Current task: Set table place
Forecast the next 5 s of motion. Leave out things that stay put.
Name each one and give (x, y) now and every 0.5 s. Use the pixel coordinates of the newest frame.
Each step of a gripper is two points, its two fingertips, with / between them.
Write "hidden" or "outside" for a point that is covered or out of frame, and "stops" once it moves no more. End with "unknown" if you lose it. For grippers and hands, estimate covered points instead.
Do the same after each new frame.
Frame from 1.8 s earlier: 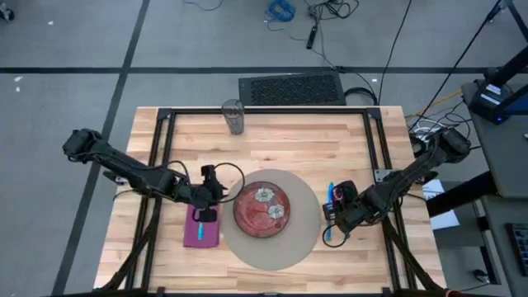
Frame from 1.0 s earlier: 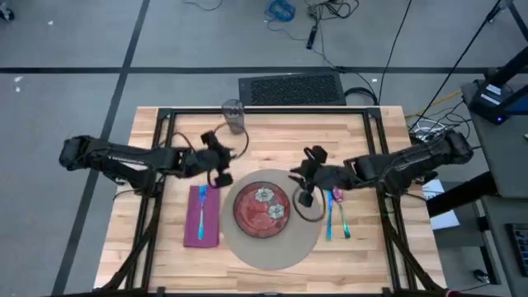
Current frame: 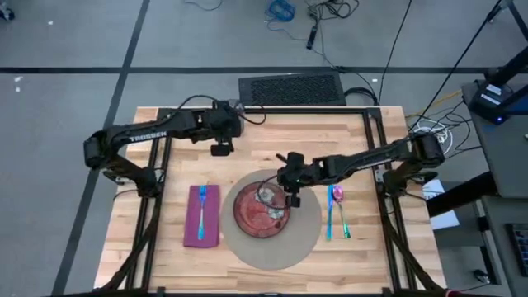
clear drinking glass: (233, 116) hidden hidden hidden (236, 114) (244, 115) (251, 117) (259, 119) (270, 130) (281, 141) (291, 152)
left gripper: (239, 129)/(239, 109) (241, 126)/(240, 108) (243, 124)/(240, 107) (243, 120)/(238, 104) (243, 116)/(236, 101) (247, 119)/(246, 105) (252, 123)/(256, 108) (257, 126)/(266, 112) (266, 137)/(277, 123) (276, 147)/(288, 134) (285, 158)/(299, 145)
right gripper: (277, 181)/(278, 173) (275, 190)/(276, 182) (273, 199)/(273, 191) (273, 199)/(273, 191) (273, 199)/(273, 191) (279, 193)/(279, 186) (285, 187)/(285, 181) (290, 181)/(291, 176) (301, 182)/(302, 177) (311, 183)/(313, 177) (322, 183)/(324, 178)

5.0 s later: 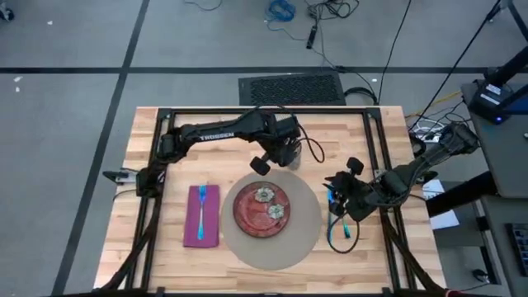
left gripper: (285, 158)/(299, 145) (286, 158)/(300, 146) (287, 159)/(300, 146) (287, 161)/(302, 147) (288, 164)/(304, 149) (287, 168)/(306, 149) (283, 168)/(303, 145) (265, 166)/(280, 146) (245, 162)/(252, 148) (224, 159)/(224, 150) (221, 167)/(221, 160)
right gripper: (322, 183)/(324, 178) (321, 183)/(324, 178) (321, 183)/(324, 178) (321, 183)/(323, 178) (321, 183)/(323, 178) (321, 183)/(323, 178) (321, 183)/(323, 178) (326, 187)/(328, 181) (331, 192)/(334, 185) (337, 196)/(340, 189) (333, 206)/(335, 198)

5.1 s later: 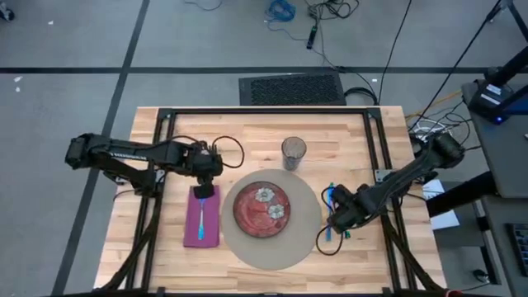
left gripper: (221, 169)/(221, 162) (222, 178)/(222, 172) (220, 186)/(220, 180) (217, 194)/(218, 188) (217, 198)/(218, 191) (217, 199)/(218, 192) (214, 202)/(216, 196) (214, 202)/(216, 196) (215, 199)/(216, 192) (205, 192)/(206, 187) (194, 185)/(197, 181)
right gripper: (332, 208)/(334, 200) (327, 215)/(329, 207) (326, 214)/(329, 206) (328, 212)/(331, 204) (330, 211)/(333, 202) (331, 210)/(334, 201) (332, 208)/(335, 200) (331, 206)/(334, 198) (325, 203)/(328, 196) (340, 189)/(343, 183) (356, 174)/(358, 170)

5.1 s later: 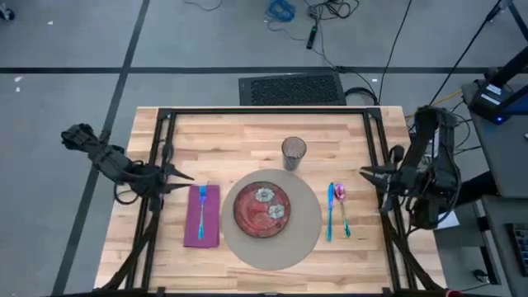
left gripper: (192, 184)/(195, 180) (195, 168)/(195, 164) (183, 129)/(178, 126) (211, 162)/(209, 157) (208, 174)/(208, 169) (209, 174)/(209, 169) (212, 173)/(212, 168) (213, 168)/(212, 164) stops
right gripper: (359, 172)/(361, 167) (358, 164)/(360, 160) (361, 132)/(364, 129) (326, 158)/(328, 154) (322, 170)/(321, 166) (321, 171)/(321, 168) (319, 172)/(319, 169) (321, 164)/(321, 160) (325, 153)/(326, 150) stops

